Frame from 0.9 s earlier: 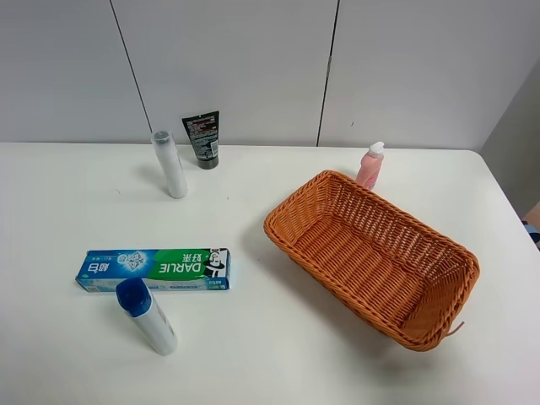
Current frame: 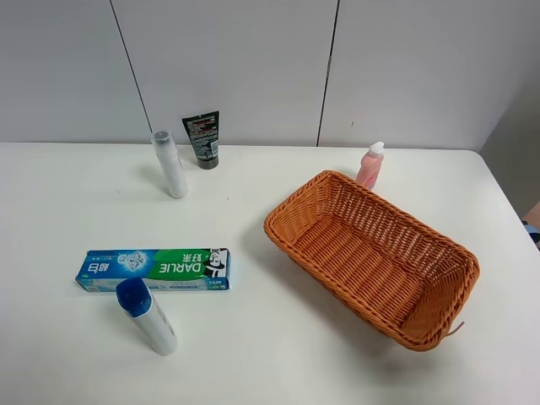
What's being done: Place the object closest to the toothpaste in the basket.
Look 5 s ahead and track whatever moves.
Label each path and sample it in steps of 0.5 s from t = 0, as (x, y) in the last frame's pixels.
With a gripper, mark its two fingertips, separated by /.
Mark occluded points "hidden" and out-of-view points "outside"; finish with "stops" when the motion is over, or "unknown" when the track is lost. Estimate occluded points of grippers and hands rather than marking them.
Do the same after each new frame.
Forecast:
black robot gripper: outside (26, 262)/(4, 285) (96, 256)/(24, 283) (118, 264)/(50, 289) (144, 252)/(85, 288) (153, 263)/(89, 275) (146, 277)/(75, 286) (160, 276)/(91, 297) (163, 289)/(90, 305) (176, 295)/(107, 307) (190, 301)/(124, 309)

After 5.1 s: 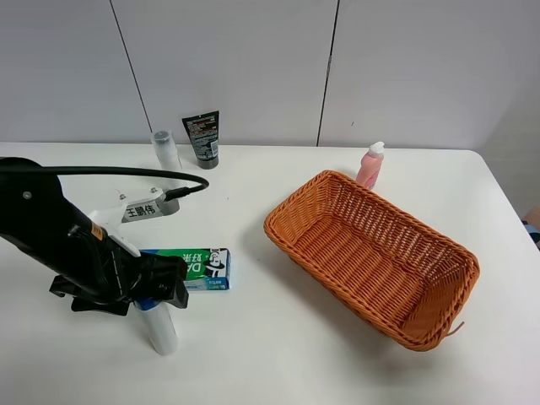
white shampoo bottle with blue cap: (154, 316) (154, 316) (160, 238) (227, 148) (272, 165) (309, 208) (305, 235) (318, 233) stops
black robot gripper: (186, 301)/(127, 309) (169, 304)/(140, 303) (175, 226)/(148, 226) (241, 135)/(212, 138) (284, 154)/(257, 155) (320, 197)/(296, 196) (336, 194)/(286, 197) (321, 107)/(288, 111) (42, 17)/(13, 19) outside outside

